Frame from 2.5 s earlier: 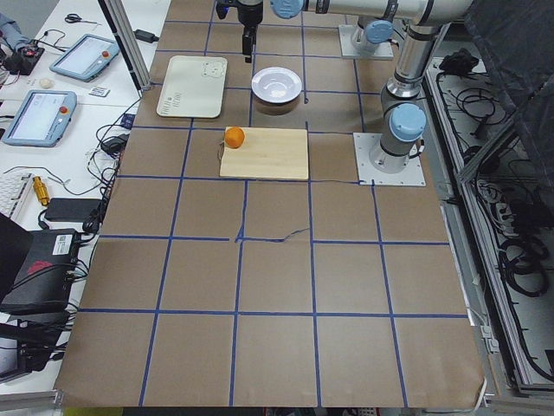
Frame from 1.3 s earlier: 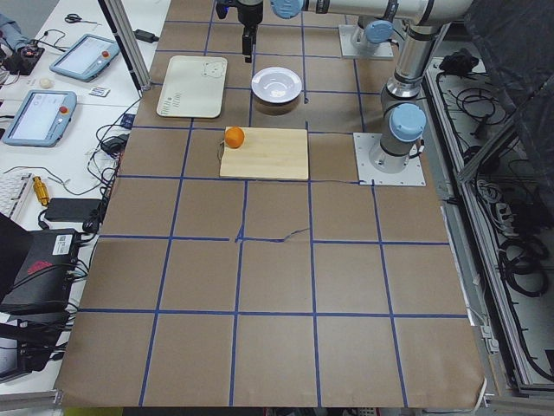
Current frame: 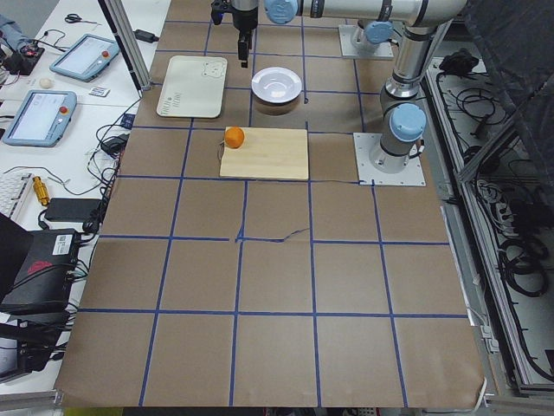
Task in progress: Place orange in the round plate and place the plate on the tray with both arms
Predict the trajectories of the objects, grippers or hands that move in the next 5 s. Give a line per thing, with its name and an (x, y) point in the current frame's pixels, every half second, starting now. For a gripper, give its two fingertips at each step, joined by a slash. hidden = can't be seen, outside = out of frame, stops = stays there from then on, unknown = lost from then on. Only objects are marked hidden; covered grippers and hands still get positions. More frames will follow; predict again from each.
orange: (235, 137) (235, 137) (235, 137) (235, 136) (236, 131) (241, 122) (260, 102) (279, 82) stops
right gripper: (244, 68)/(244, 60) (229, 102)/(230, 93) (220, 130)/(222, 120) (225, 141)/(228, 130) (228, 137)/(231, 126) (236, 129)/(237, 119) (257, 109)/(257, 99) (278, 89)/(276, 80) (281, 82)/(279, 73) (276, 82)/(275, 73) (274, 70)/(273, 62)

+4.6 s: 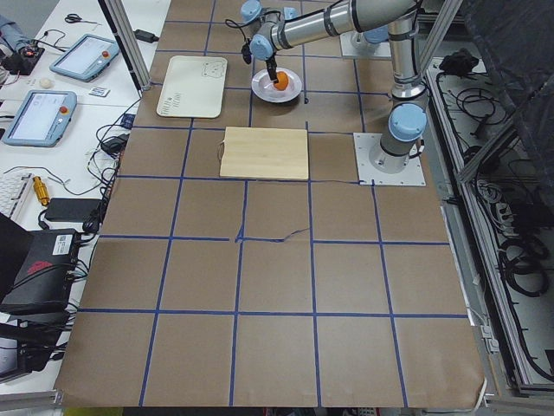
orange: (280, 81) (280, 81) (280, 81) (280, 81) (280, 81) (280, 81) (280, 81) (280, 81) (280, 81) (274, 81) (269, 81)
right gripper: (275, 82)/(274, 73) (273, 65)/(272, 57) (263, 60)/(262, 53) (257, 61)/(258, 54) (254, 65)/(255, 57) stops

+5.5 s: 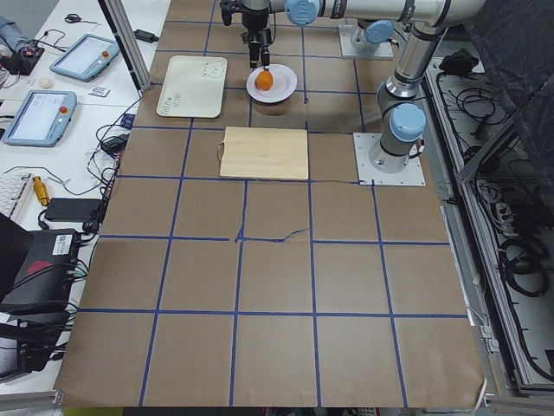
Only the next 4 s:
orange: (264, 81) (267, 74) (245, 70) (220, 67) (205, 75) (196, 81) (199, 80) (203, 80) (206, 79)
white round plate: (272, 83) (259, 77) (236, 73) (211, 69) (203, 74) (199, 78) stops
left gripper: (266, 69)/(266, 67) (253, 65)/(253, 62) (233, 62)/(233, 59) (211, 59)/(211, 56) (203, 64)/(204, 60) (199, 68)/(200, 63) outside outside outside

